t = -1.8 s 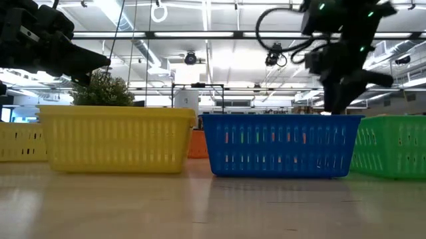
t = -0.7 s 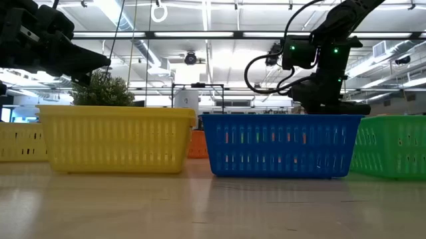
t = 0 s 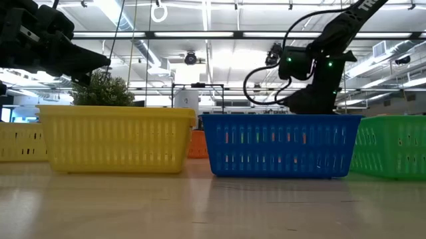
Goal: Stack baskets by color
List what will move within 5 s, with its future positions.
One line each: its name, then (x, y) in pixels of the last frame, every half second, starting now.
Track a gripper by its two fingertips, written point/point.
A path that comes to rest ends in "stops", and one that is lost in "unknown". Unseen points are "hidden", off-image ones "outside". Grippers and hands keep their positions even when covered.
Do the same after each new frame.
orange plastic basket: (298, 144) (296, 105) (373, 37) hidden hidden hidden hidden hidden hidden hidden hidden
robot's right gripper: (313, 146)/(308, 143) (305, 106)/(305, 106) outside/(425, 1) outside outside outside outside outside (294, 45)/(294, 46) (305, 108)/(308, 108) (321, 131)/(330, 130)

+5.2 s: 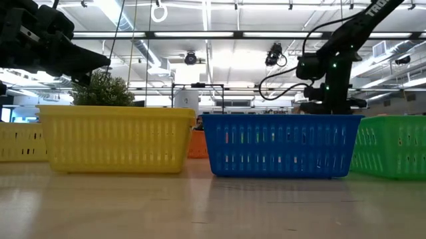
blue plastic basket: hidden hidden (329, 122) (292, 81) (272, 69) (277, 97) (282, 126) (284, 137) stops
robot's right gripper: (325, 136)/(334, 134) (328, 146)/(333, 145) (327, 119)/(327, 119) (291, 40)/(291, 40) (288, 66)/(288, 66) (287, 94)/(286, 94) (296, 101)/(291, 101) (301, 40)/(286, 46) (247, 83)/(249, 86) (235, 111)/(237, 109) (261, 133)/(257, 128)

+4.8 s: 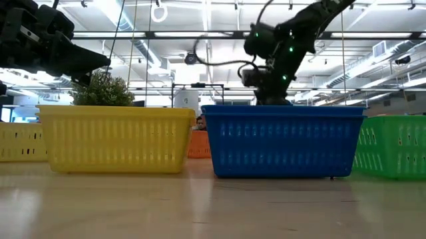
green plastic basket: hidden hidden hidden (339, 73) (363, 73) (392, 72) (421, 72) (423, 81) (406, 96) (415, 90) (411, 118)
green plastic basket: (401, 147) (401, 147) (401, 147) (401, 147) (407, 134) (415, 119) (422, 103) (424, 103) (423, 139) (423, 141) hidden
robot's right gripper: (257, 127)/(254, 121) (262, 144)/(257, 140) (261, 126)/(261, 126) (304, 65)/(303, 65) outside outside outside outside outside outside outside

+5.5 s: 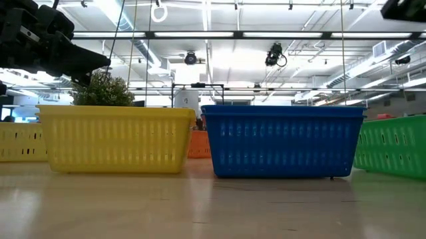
green plastic basket: (407, 145) (407, 145) (399, 133) (366, 73) (350, 81) (337, 106) (340, 126) (355, 134) (374, 137) (394, 140) (394, 140)
green plastic basket: hidden hidden hidden (343, 145) (343, 145) (343, 145) (347, 146) (359, 146) (377, 146) (394, 146) (394, 146)
robot's right gripper: outside outside outside (399, 7)/(397, 8) (310, 88)/(310, 88) (317, 108)/(317, 108) (308, 123)/(307, 123) (342, 124)/(341, 124) (385, 96)/(371, 99) outside outside

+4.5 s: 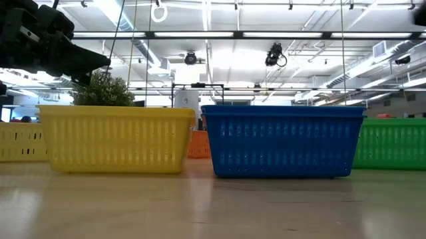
orange plastic basket: hidden hidden hidden (408, 131) (412, 136) (410, 137) (407, 138) (405, 140) stops
robot's right gripper: outside outside outside (390, 128)/(385, 128) (408, 117)/(387, 117) outside outside outside (407, 35)/(403, 37) (216, 78)/(215, 79) (212, 131)/(208, 127)

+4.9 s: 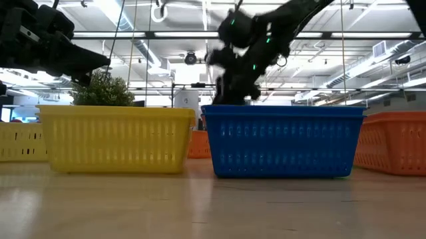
orange plastic basket: (404, 140) (404, 140) (404, 140) (404, 140) (405, 139) (408, 137) (411, 137) stops
orange plastic basket: (404, 147) (404, 147) (404, 147) (404, 147) (405, 147) (408, 146) (411, 147) stops
orange plastic basket: (210, 144) (211, 137) (232, 125) (334, 97) (387, 91) (393, 81) (396, 74) (401, 78) (406, 82) (414, 127) (414, 127)
robot's right gripper: (208, 116)/(205, 113) (217, 144)/(213, 139) (229, 113)/(229, 112) (356, 56)/(355, 56) outside outside outside outside outside outside outside

